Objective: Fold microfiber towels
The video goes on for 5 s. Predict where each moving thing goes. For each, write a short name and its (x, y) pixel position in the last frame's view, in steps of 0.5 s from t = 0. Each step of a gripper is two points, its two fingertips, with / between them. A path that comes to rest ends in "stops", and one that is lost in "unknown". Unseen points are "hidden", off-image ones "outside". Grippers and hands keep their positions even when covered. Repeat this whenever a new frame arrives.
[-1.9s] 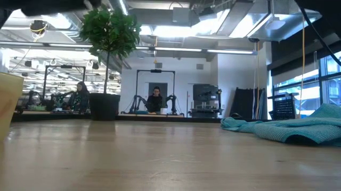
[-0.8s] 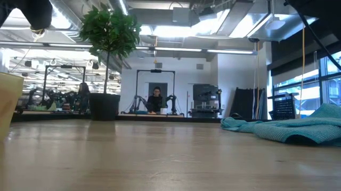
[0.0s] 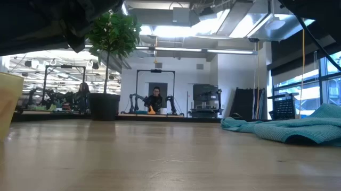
robot's left gripper: outside outside outside outside outside outside outside (95, 1)/outside (97, 3)/(97, 3) (97, 8)/(96, 7) (96, 11)/(95, 10)
robot's right gripper: outside outside outside outside (65, 32)/(67, 37) (132, 28)/(132, 29) (180, 54)/(180, 56) (224, 89)/(226, 91) (223, 103)/(226, 104) (220, 127)/(227, 125) (223, 128)/(227, 126)

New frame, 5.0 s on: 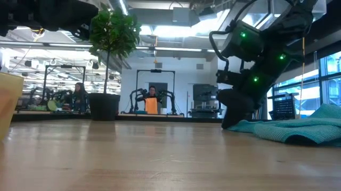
teal microfiber towel: (272, 123) (249, 118) (194, 107) (196, 123) (192, 126) (192, 126) (192, 126) (192, 126) (192, 127) (189, 119) (183, 99)
robot's left gripper: (96, 11)/(95, 10) (98, 14)/(97, 13) (101, 21)/(100, 20) (101, 22)/(100, 21) (101, 24)/(100, 23) (102, 25)/(101, 24) (103, 27)/(102, 26) (103, 28)/(102, 27) (103, 30)/(102, 29) (101, 23)/(100, 23) (120, 25)/(112, 18)
robot's right gripper: (223, 128)/(227, 126) (211, 105)/(211, 105) (181, 70)/(182, 71) (185, 111)/(186, 114) (182, 103)/(178, 98) (160, 119)/(157, 110) (152, 104)/(153, 98) (151, 115)/(154, 109) (154, 125)/(158, 120) (158, 108)/(158, 107) (170, 2)/(170, 2)

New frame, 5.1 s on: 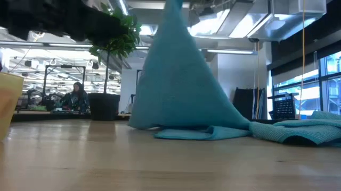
teal microfiber towel: (182, 93) (181, 93) (183, 94) (183, 95) (174, 84) (163, 70) (163, 56) (160, 66) (160, 65) (144, 79) (125, 89)
robot's left gripper: (127, 29)/(119, 23) (141, 93)/(135, 92) (134, 121)/(129, 125) (133, 122)/(131, 124) (141, 91)/(141, 91) (125, 19)/(125, 19) outside (124, 15)/(124, 15) (119, 18)/(119, 18) (85, 42)/(85, 42) (15, 42)/(15, 42)
robot's right gripper: outside outside (180, 3)/(180, 3) (182, 9)/(182, 9) outside outside outside (199, 5)/(200, 5) (200, 5)/(200, 5) (210, 42)/(210, 42) (221, 48)/(221, 48)

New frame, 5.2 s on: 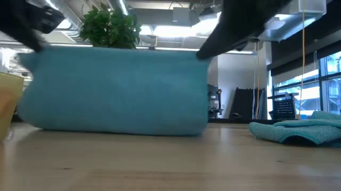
teal microfiber towel: (117, 92) (127, 105) (130, 114) (130, 118) (131, 121) (132, 123) (137, 125) (145, 127) (153, 128) (150, 130) (147, 131)
robot's left gripper: (41, 51)/(41, 51) (88, 74)/(88, 74) (107, 83)/(107, 83) (108, 93)/(107, 94) (114, 89)/(111, 90) (107, 89)/(103, 90) (94, 106)/(89, 106) (90, 123)/(86, 125) (101, 117)/(99, 120) (130, 88)/(129, 88) (114, 66)/(102, 64)
robot's right gripper: (200, 57)/(200, 57) (194, 87)/(194, 87) (195, 106)/(195, 106) (196, 115)/(196, 115) (192, 113)/(197, 110) (182, 105)/(186, 103) (182, 111)/(182, 112) (201, 126)/(201, 126) (213, 134)/(213, 134) (221, 110)/(221, 110) (204, 107)/(204, 108)

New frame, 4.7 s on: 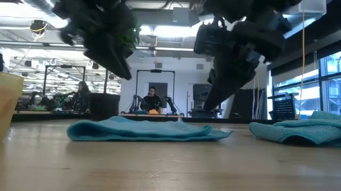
teal microfiber towel: (147, 131) (147, 131) (147, 131) (147, 131) (147, 131) (147, 131) (147, 131) (147, 131) (159, 128) stops
robot's left gripper: (129, 79)/(124, 77) (100, 73)/(81, 71) (104, 108)/(76, 114) (105, 112)/(81, 116) (101, 117)/(78, 122) (114, 106)/(93, 108) (113, 107)/(91, 108) (118, 105)/(97, 106) (121, 104)/(101, 107) (119, 105)/(102, 110) (114, 121)/(98, 127)
robot's right gripper: (207, 109)/(207, 109) (200, 104)/(199, 104) (201, 103)/(200, 104) (201, 103)/(200, 104) (201, 103)/(200, 104) (187, 100)/(187, 99) (176, 103)/(177, 102) (174, 117)/(174, 117) (188, 127)/(188, 127) (191, 114)/(191, 113) (196, 99)/(196, 99)

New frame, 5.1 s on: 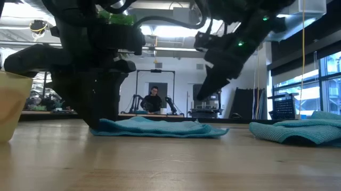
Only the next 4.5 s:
teal microfiber towel: (157, 128) (155, 128) (155, 128) (155, 128) (155, 128) (155, 128) (153, 128) (150, 127) (149, 126) (147, 124)
robot's left gripper: (114, 120)/(98, 128) (95, 122)/(75, 127) (118, 105)/(102, 108) (114, 119)/(100, 123) (111, 120)/(97, 124) (112, 120)/(97, 124) (112, 120)/(97, 124) (110, 120)/(95, 124) (121, 115)/(106, 122) (133, 106)/(118, 114)
robot's right gripper: (198, 99)/(198, 99) (205, 94)/(205, 94) (204, 91)/(204, 91) (236, 122)/(225, 115) (225, 139)/(209, 117) (213, 135)/(199, 114) (213, 135)/(197, 114) (194, 143)/(181, 121) (195, 139)/(190, 131) (180, 124)/(180, 124)

